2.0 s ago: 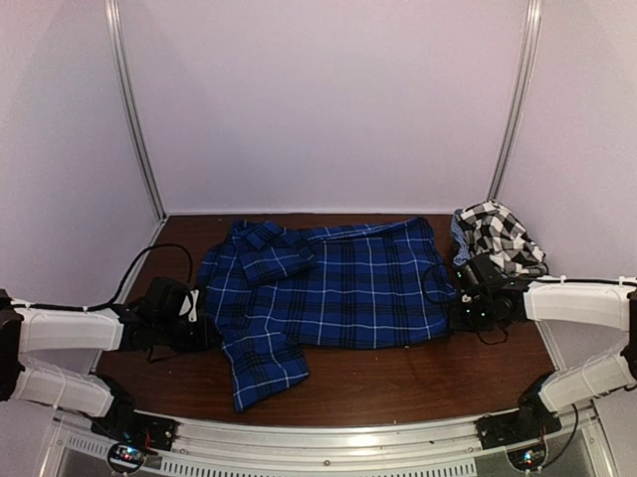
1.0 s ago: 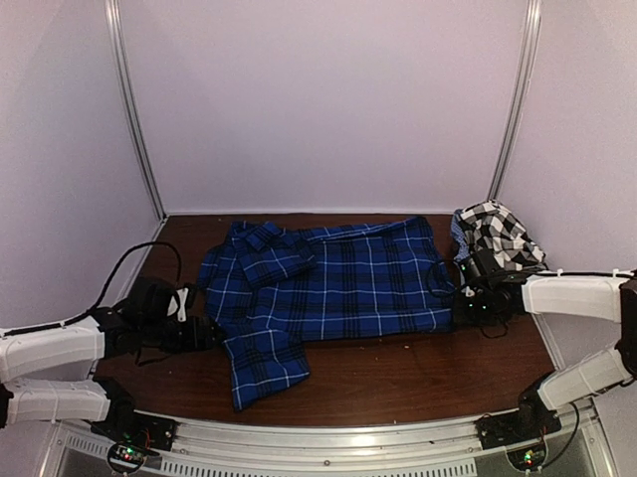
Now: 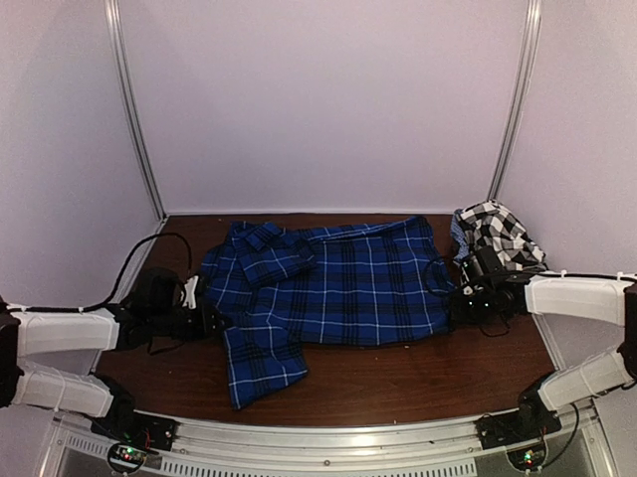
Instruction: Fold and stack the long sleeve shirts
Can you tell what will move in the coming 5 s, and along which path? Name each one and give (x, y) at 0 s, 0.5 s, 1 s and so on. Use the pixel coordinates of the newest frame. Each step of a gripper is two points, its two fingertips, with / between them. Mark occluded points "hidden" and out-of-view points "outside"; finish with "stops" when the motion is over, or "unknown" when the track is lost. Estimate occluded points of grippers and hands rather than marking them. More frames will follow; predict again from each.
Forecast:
blue plaid long sleeve shirt: (318, 293) (314, 280) (317, 279) (317, 277) (317, 276) (317, 276) (317, 276) (317, 276) (317, 276) (317, 275) (321, 270)
left gripper: (233, 321)/(231, 325) (225, 290)/(223, 294) (234, 280)/(232, 284) (238, 273)/(236, 277) (240, 268)/(238, 273) (240, 268)/(236, 276) (237, 272)/(230, 284) (233, 280)/(227, 293) (230, 325)/(229, 339) (234, 331)/(232, 337) (238, 260)/(236, 265)
right gripper: (447, 314)/(448, 318) (448, 282)/(449, 286) (433, 268)/(435, 272) (429, 263)/(431, 267) (429, 260)/(431, 265) (420, 260)/(424, 269) (401, 270)/(409, 280) (401, 279)/(411, 290) (403, 280)/(413, 291) (405, 278)/(415, 289) (403, 270)/(412, 282)

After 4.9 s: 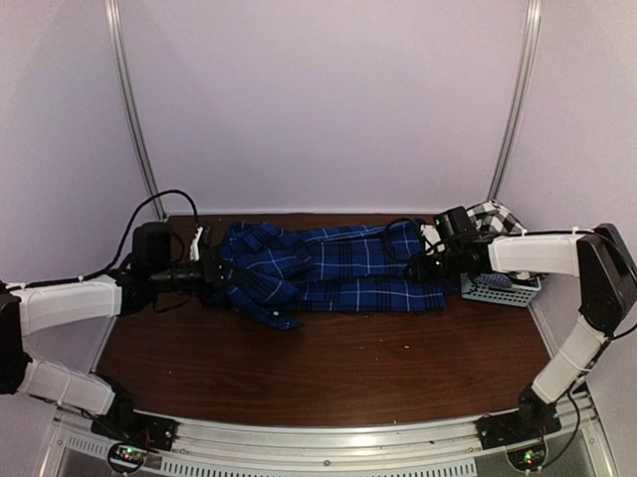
left gripper: (235, 267)/(233, 272) (252, 229)/(250, 233) (259, 234)/(257, 238) (261, 232)/(258, 237) (262, 228)/(256, 239) (244, 224)/(237, 239) (236, 232)/(228, 246) (236, 241)/(227, 253) (237, 246)/(230, 257) (242, 251)/(235, 262) (244, 254)/(237, 265)
right gripper: (403, 269)/(412, 281) (395, 274)/(404, 286) (354, 282)/(364, 295) (292, 287)/(303, 299) (290, 290)/(297, 297) (277, 242)/(279, 246) (283, 188)/(285, 192) (301, 186)/(304, 190) (333, 234)/(336, 238) (351, 235)/(355, 238) (350, 243)/(355, 246)

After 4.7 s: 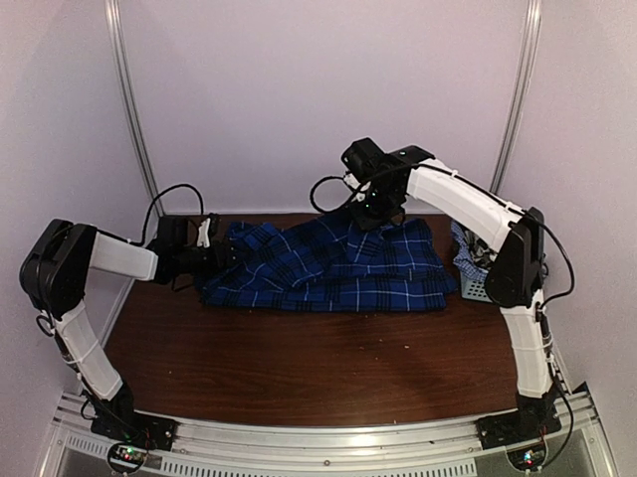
blue plaid long sleeve shirt: (322, 267) (322, 268) (322, 269) (322, 269) (322, 269) (322, 269) (322, 269) (322, 269) (322, 269) (322, 269) (322, 280)
left gripper: (244, 253)/(237, 264) (244, 254)/(237, 265) (244, 255)/(237, 266) (243, 255)/(236, 266) (240, 251)/(233, 262) (235, 244)/(228, 256) (232, 239)/(225, 252) (251, 243)/(244, 256) (266, 255)/(258, 268) (273, 273)/(263, 285) (268, 298)/(257, 310)
right gripper: (357, 226)/(362, 229) (346, 254)/(351, 257) (339, 278)/(344, 281) (349, 281)/(354, 284) (331, 278)/(336, 281) (319, 265)/(329, 265) (298, 260)/(316, 259) (322, 273)/(337, 286) (361, 282)/(373, 296) (396, 289)/(407, 302) (404, 303)/(413, 317)

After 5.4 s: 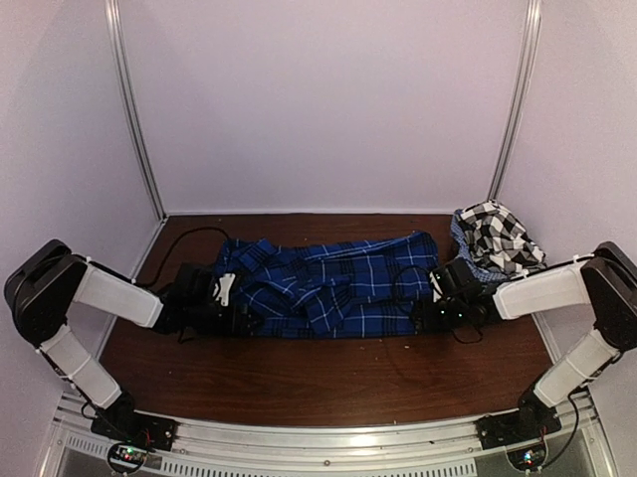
blue plaid long sleeve shirt: (322, 290) (319, 310) (318, 310) (318, 310) (316, 307) (311, 298) (310, 297) (315, 304) (318, 308) stops
left gripper: (264, 319)/(253, 332) (247, 336)/(237, 353) (271, 313)/(261, 328) (303, 312)/(293, 324) (296, 256)/(290, 264) (262, 175)/(259, 180) (262, 171)/(259, 176) (282, 212)/(279, 217) (295, 264)/(292, 269) (296, 266)/(293, 271) (299, 279)/(297, 285)
right gripper: (410, 315)/(419, 331) (414, 340)/(424, 355) (410, 327)/(420, 342) (407, 326)/(417, 341) (406, 323)/(416, 338) (407, 321)/(417, 336) (407, 321)/(417, 336) (406, 322)/(416, 337) (400, 319)/(410, 334) (394, 317)/(404, 332) (391, 316)/(401, 331)

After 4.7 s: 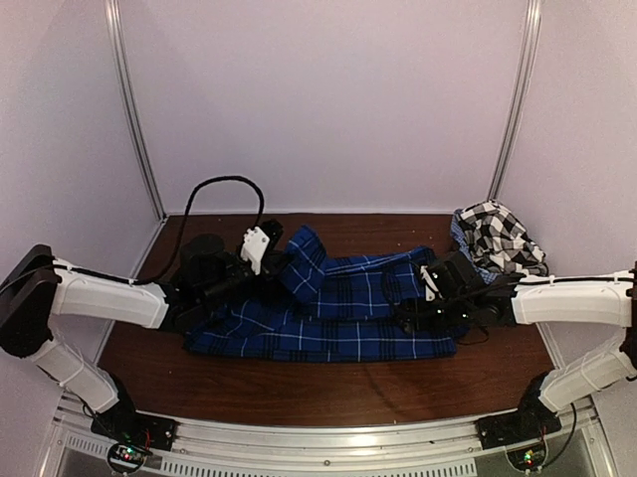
left gripper: (294, 256)/(292, 261) (301, 291)/(300, 296) (309, 321)/(308, 327) (319, 340)/(317, 346) (322, 343)/(318, 367) (318, 345)/(315, 373) (302, 332)/(296, 361) (278, 309)/(265, 340) (280, 313)/(268, 341) (283, 317)/(271, 341) (283, 323)/(272, 344)
right gripper: (392, 316)/(402, 331) (391, 316)/(401, 331) (385, 317)/(395, 332) (364, 323)/(374, 338) (341, 332)/(350, 346) (331, 339)/(336, 347) (336, 336)/(339, 341) (360, 314)/(363, 320) (380, 316)/(384, 323) (401, 318)/(406, 326) (415, 318)/(422, 327)

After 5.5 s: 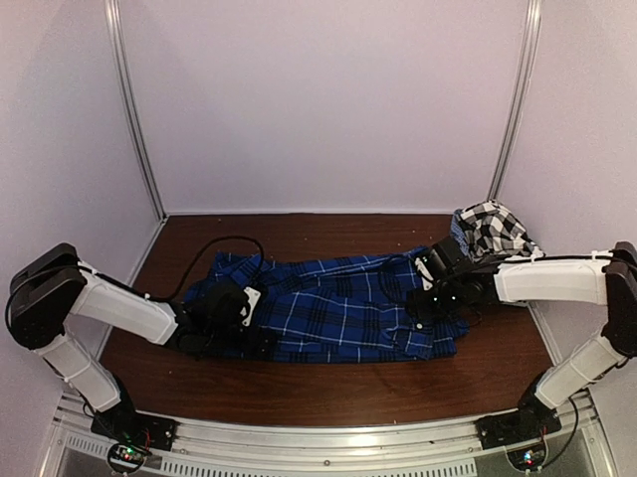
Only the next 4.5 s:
blue plaid long sleeve shirt: (320, 310) (320, 312) (320, 332) (320, 337) (320, 337) (320, 337) (320, 337) (319, 333) (315, 326) (311, 318)
left gripper: (276, 336)/(267, 357) (282, 343)/(272, 367) (281, 365)/(270, 389) (263, 364)/(253, 391) (247, 284)/(240, 311) (265, 284)/(255, 307) (263, 292)/(254, 306) (252, 269)/(245, 277) (245, 212)/(240, 219) (238, 154)/(235, 161)
right gripper: (405, 307)/(415, 320) (405, 328)/(416, 341) (409, 352)/(421, 365) (423, 356)/(435, 369) (402, 317)/(412, 332) (397, 312)/(408, 326) (390, 315)/(401, 329) (390, 310)/(400, 324) (397, 291)/(407, 307) (404, 273)/(414, 289)

